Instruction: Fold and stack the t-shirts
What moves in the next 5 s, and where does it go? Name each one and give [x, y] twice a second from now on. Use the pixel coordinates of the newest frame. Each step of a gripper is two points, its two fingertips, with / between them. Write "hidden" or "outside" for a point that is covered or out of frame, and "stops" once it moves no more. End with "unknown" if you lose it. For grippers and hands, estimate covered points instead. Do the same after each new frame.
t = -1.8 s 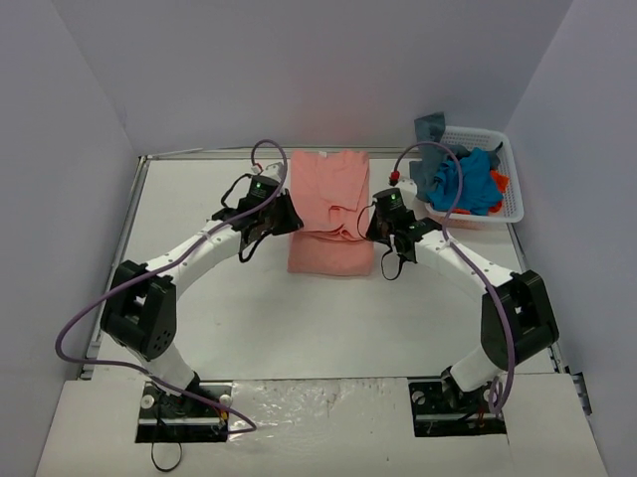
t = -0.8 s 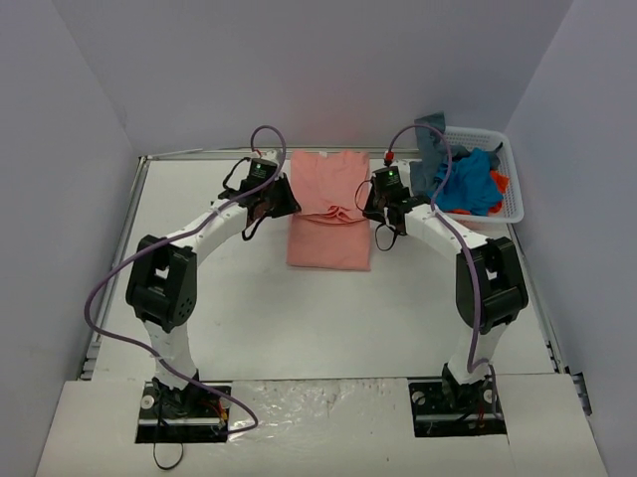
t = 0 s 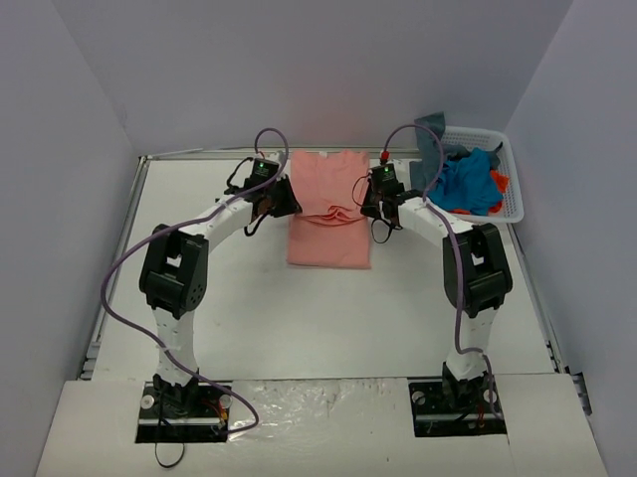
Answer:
robot's left gripper: [301, 210]/[301, 210] [301, 215]/[301, 215] [295, 220]/[306, 217] [292, 214]/[306, 210] [292, 206]/[304, 202] [297, 217]/[304, 216] [290, 252]/[298, 250] [286, 268]/[295, 266] [288, 265]/[298, 262] [290, 267]/[299, 263] [285, 269]/[294, 264]
robot's right gripper: [365, 210]/[365, 210] [364, 213]/[364, 213] [358, 214]/[366, 216] [354, 207]/[366, 210] [358, 204]/[366, 206] [360, 206]/[369, 209] [368, 230]/[380, 233] [368, 251]/[381, 254] [367, 256]/[380, 258] stops

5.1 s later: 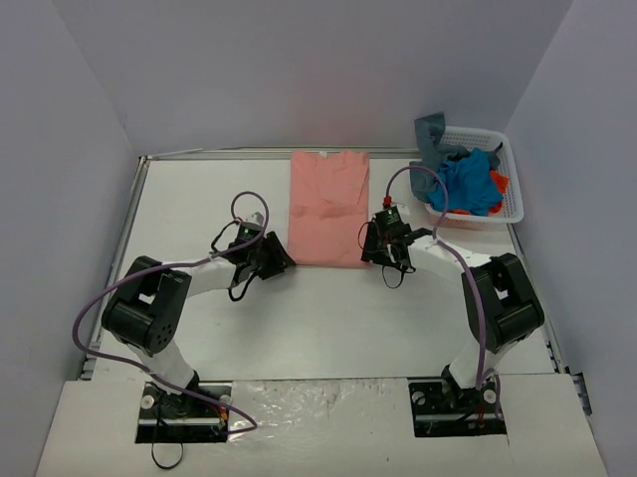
pink t-shirt: [329, 209] [329, 209] [329, 209] [329, 209] [327, 211] [327, 214] [327, 220] [328, 226] [327, 236] [325, 250] [323, 255]
robot's left gripper: [284, 268]/[293, 264] [289, 261]/[294, 257] [294, 260]/[296, 259] [293, 261]/[293, 261] [291, 265]/[291, 265] [291, 266]/[291, 266] [290, 266]/[290, 266] [292, 268]/[292, 268] [287, 287]/[287, 287] [281, 310]/[281, 310] [275, 304]/[275, 304]
robot's right gripper: [366, 259]/[379, 262] [365, 260]/[378, 262] [365, 262]/[378, 264] [364, 262]/[377, 264] [359, 262]/[371, 265] [363, 266]/[365, 266] [363, 267]/[363, 267] [362, 278]/[362, 278] [368, 292]/[368, 292] [367, 308]/[367, 308] [368, 299]/[368, 299]

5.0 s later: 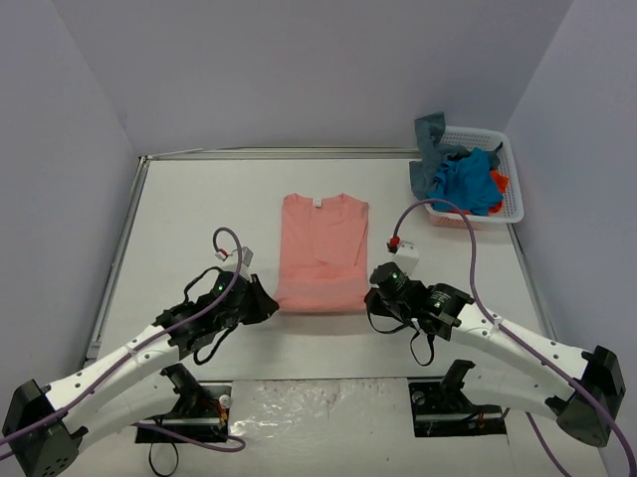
pink t-shirt: [323, 255] [323, 246] [324, 240] [324, 237] [326, 236] [326, 235] stops
robot's left gripper: [275, 303]/[275, 303] [276, 285]/[276, 285] [274, 270]/[274, 270] [276, 252]/[277, 252] [281, 240]/[281, 240] [286, 229]/[286, 229] [287, 225]/[287, 225] [287, 218]/[287, 218] [285, 215]/[285, 215] [284, 211]/[284, 211] [277, 207]/[291, 205]
robot's right gripper: [368, 299]/[368, 299] [367, 281]/[367, 281] [365, 263]/[365, 263] [368, 249]/[368, 249] [369, 234]/[369, 234] [372, 227]/[372, 227] [370, 223]/[370, 223] [369, 214]/[369, 214] [365, 210]/[365, 210] [364, 205]/[364, 205] [351, 196]/[382, 200]

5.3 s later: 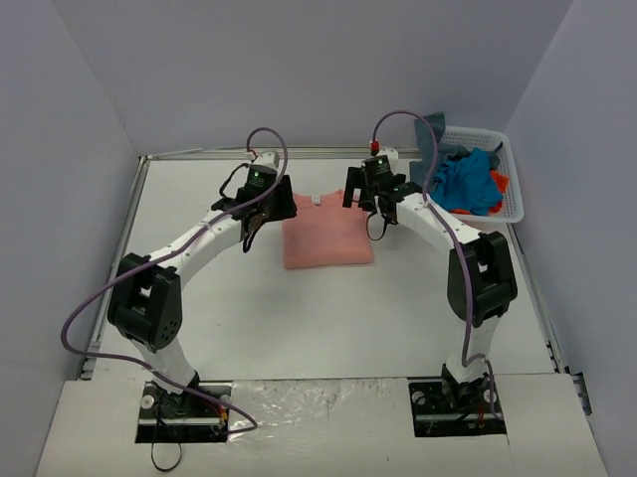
robot's left gripper: [281, 210]/[295, 208] [264, 234]/[278, 232] [227, 253]/[241, 247] [217, 265]/[230, 258] [215, 267]/[227, 259] [215, 266]/[227, 258] [215, 267]/[227, 259] [218, 268]/[230, 261] stops
robot's right gripper: [349, 201]/[380, 205] [320, 229]/[352, 223] [291, 265]/[319, 249] [281, 275]/[305, 256] [278, 280]/[299, 259] [278, 278]/[298, 257] [278, 273]/[297, 254] [279, 270]/[294, 255] [281, 267]/[297, 253] [284, 267]/[296, 256] [291, 263]/[296, 260]

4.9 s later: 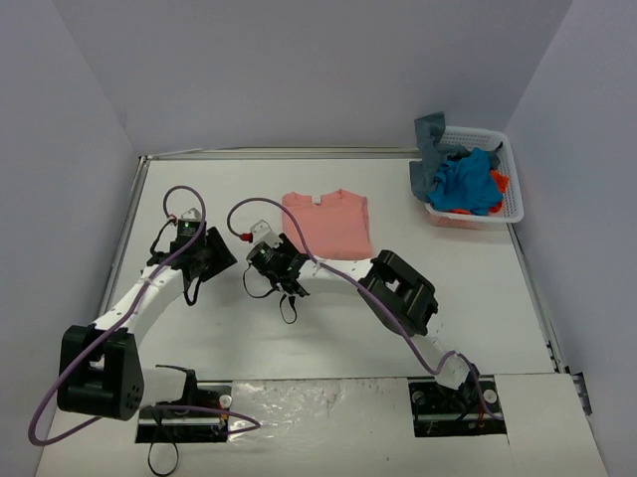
pink t-shirt: [326, 230] [329, 226] [331, 225] [331, 225] [331, 226] [330, 227] [330, 228] [329, 228] [328, 230] [322, 231] [314, 231]
robot's left gripper: [221, 268]/[233, 261] [226, 268]/[237, 261] [249, 271]/[259, 258] [263, 260]/[268, 245] [279, 256]/[282, 241] [287, 253]/[290, 239] [292, 250]/[296, 236] [301, 247]/[301, 246] [300, 246]/[301, 245] [300, 242]/[301, 241] [283, 237]/[284, 237]
robot's right gripper: [288, 264]/[296, 258] [298, 260]/[298, 260] [306, 263]/[306, 262] [306, 264]/[306, 264] [305, 266]/[306, 265] [304, 265]/[305, 265] [303, 260]/[303, 260] [303, 257]/[304, 257] [297, 269]/[318, 254] [309, 257]/[336, 242] [327, 257]/[354, 243]

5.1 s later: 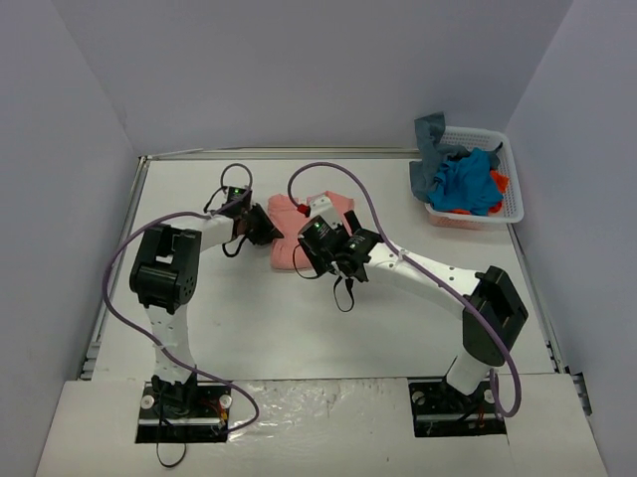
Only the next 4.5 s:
pink t-shirt: [313, 232] [277, 219] [244, 206] [216, 195] [195, 191] stops
robot's left gripper: [280, 237]/[281, 236] [250, 222]/[251, 221] [214, 207]/[214, 206] [184, 196]/[185, 195] [162, 191]/[164, 190] [160, 195]/[165, 190] [152, 187]/[161, 179] [203, 165]/[205, 164] [195, 206]/[195, 206] [186, 230]/[186, 230]
robot's right gripper: [328, 257]/[355, 244] [333, 252]/[361, 239] [333, 253]/[361, 241] [334, 256]/[361, 243] [335, 260]/[361, 247] [335, 263]/[361, 250] [335, 265]/[360, 252] [332, 265]/[358, 252] [331, 269]/[357, 256] [331, 270]/[356, 257]

